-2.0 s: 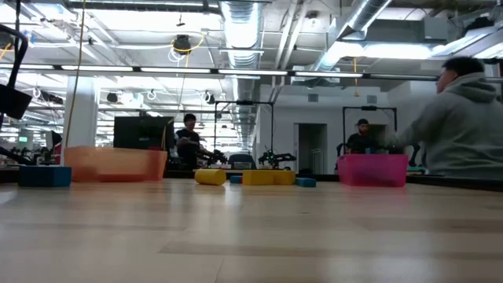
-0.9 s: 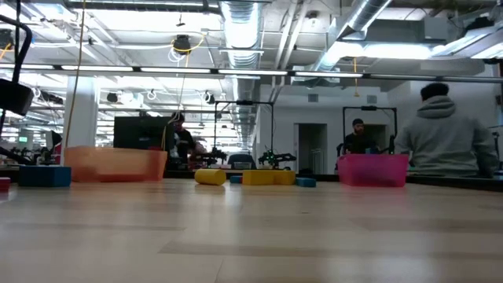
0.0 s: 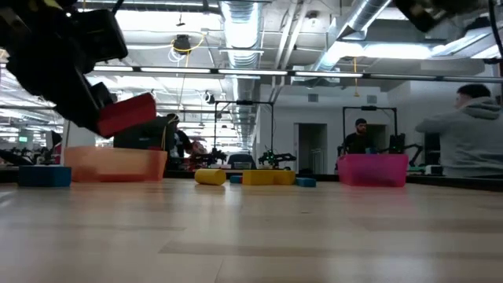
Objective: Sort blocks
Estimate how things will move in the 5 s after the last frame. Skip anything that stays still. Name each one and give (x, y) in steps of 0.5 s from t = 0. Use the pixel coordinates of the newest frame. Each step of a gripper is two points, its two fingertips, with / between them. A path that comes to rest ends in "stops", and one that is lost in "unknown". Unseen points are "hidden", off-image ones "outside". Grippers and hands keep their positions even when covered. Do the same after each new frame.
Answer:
red rectangular block: (127, 115) (131, 107) (135, 100) (139, 92) (149, 70) (157, 49) (155, 39) (154, 36) (148, 25) (134, 9) (127, 3)
robot's left gripper: (108, 134)/(98, 123) (114, 131)/(103, 120) (120, 122)/(108, 110) (125, 115)/(112, 102) (147, 79)/(133, 60) (147, 78)/(132, 59) (146, 64)/(128, 44) (146, 64)/(128, 44) (141, 55)/(121, 32) (125, 38)/(99, 11) (120, 33)/(92, 4)
robot's right gripper: outside/(440, 5) outside outside outside outside outside outside outside outside outside outside

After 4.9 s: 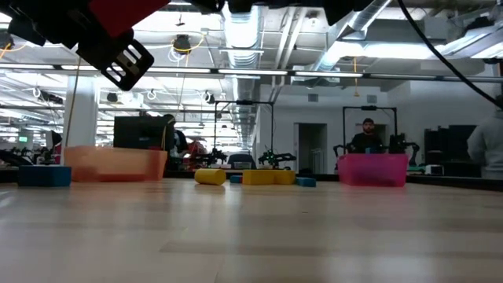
red rectangular block: (128, 3) (125, 1) (131, 9) (151, 33) (172, 56) (177, 59) (180, 61) (181, 67) (172, 70) (150, 80) (127, 124)
robot's left gripper: (120, 33)/(92, 5) (129, 11)/outside (136, 17)/outside (174, 46)/(149, 24) (188, 70)/(176, 60) (187, 76)/(177, 68) (188, 77)/(183, 74) (188, 80)/(186, 79) (183, 84)/(181, 84) (148, 89)/(148, 89) (120, 131)/(123, 132)
robot's right gripper: outside outside outside (166, 13)/(165, 17) (181, 48)/(182, 51) (181, 50)/(182, 52) (180, 50)/(182, 52) (184, 57)/(186, 60) (194, 60)/(200, 67) (232, 46)/(235, 59) (280, 65)/(271, 78)

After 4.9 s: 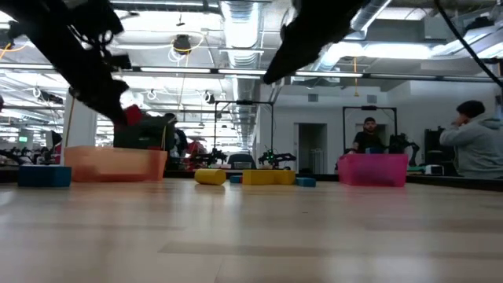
red rectangular block: (128, 118) (122, 148) hidden hidden hidden hidden hidden hidden hidden hidden hidden
large blue block: (44, 176) (44, 176) (44, 176) (44, 176) (44, 176) (51, 176) (85, 177) (119, 178) (119, 178) (119, 178) (134, 175)
robot's left gripper: (124, 123)/(126, 124) (110, 154)/(114, 155) (120, 143)/(129, 144) (122, 122)/(112, 110) (66, 157)/(61, 156) (51, 158)/(44, 161) (39, 170)/(30, 176) (119, 153)/(116, 150) (109, 157)/(93, 160) (108, 184)/(84, 192) (124, 181)/(114, 184)
robot's right gripper: (272, 69)/(266, 81) (312, 56)/(293, 70) (334, 50)/(307, 65) (334, 48)/(306, 64) (332, 45)/(304, 61) (334, 41)/(303, 57) (336, 39)/(304, 55) (335, 37)/(303, 54) (337, 34)/(303, 51) (341, 27)/(305, 47) (343, 22)/(306, 44)

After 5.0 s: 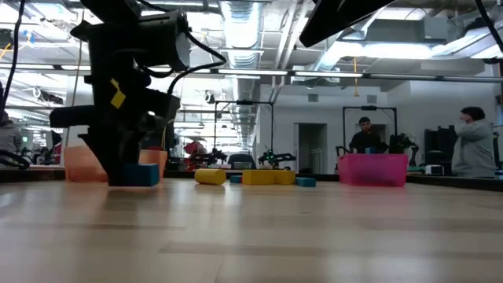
large blue block: (134, 175) (166, 139) (218, 57) (220, 57) (234, 67) (247, 77) (268, 88) (317, 101) (366, 115) (373, 157) (376, 164)
robot's left gripper: (124, 181)/(114, 184) (158, 152)/(148, 153) (215, 73)/(208, 69) (219, 73)/(212, 71) (232, 60)/(227, 57) (228, 65)/(223, 61) (211, 76)/(206, 75) (195, 113)/(186, 112) (200, 115)/(190, 108) (198, 117)/(196, 118) (203, 141)/(205, 146)
robot's right gripper: (343, 22)/(306, 44) (290, 38)/(277, 53) (234, 38)/(239, 48) (236, 43)/(246, 45) (228, 41)/(237, 48) (230, 39)/(234, 42) (276, 89)/(278, 87) (346, 82)/(349, 81) (362, 112)/(365, 112) (370, 150)/(374, 149) (371, 143)/(377, 143)

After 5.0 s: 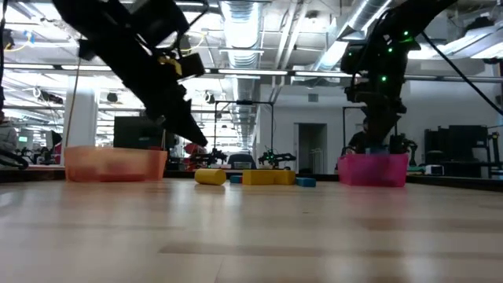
yellow cylinder block: (211, 177) (211, 177) (211, 177) (208, 177) (207, 166) (252, 115) (296, 64) hidden hidden hidden hidden
robot's left gripper: (203, 141)/(205, 146) (208, 130)/(205, 134) (203, 135)/(196, 138) (211, 160)/(203, 164) (208, 190)/(198, 192) (211, 180)/(206, 181) (290, 112)/(285, 108) outside outside outside outside
robot's right gripper: (371, 143)/(377, 143) (370, 124)/(376, 127) (367, 96)/(366, 105) (364, 77)/(358, 92) (365, 82)/(358, 97) (364, 59)/(355, 78) (411, 60)/(398, 77) (403, 35)/(401, 45) (357, 3)/(365, 9) outside outside

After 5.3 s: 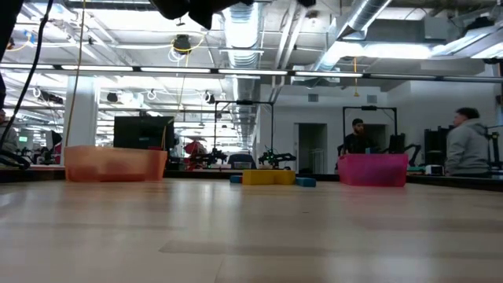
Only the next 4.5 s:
robot's left gripper: outside (323, 30)/(304, 5) (295, 66)/(262, 43) (291, 69)/(255, 45) (288, 63)/(249, 36) (288, 63)/(247, 37) (285, 67)/(245, 42) (285, 68)/(244, 45) (276, 80)/(232, 60) (268, 98)/(224, 84)
robot's right gripper: outside (466, 29)/(451, 42) outside outside outside outside outside outside outside outside

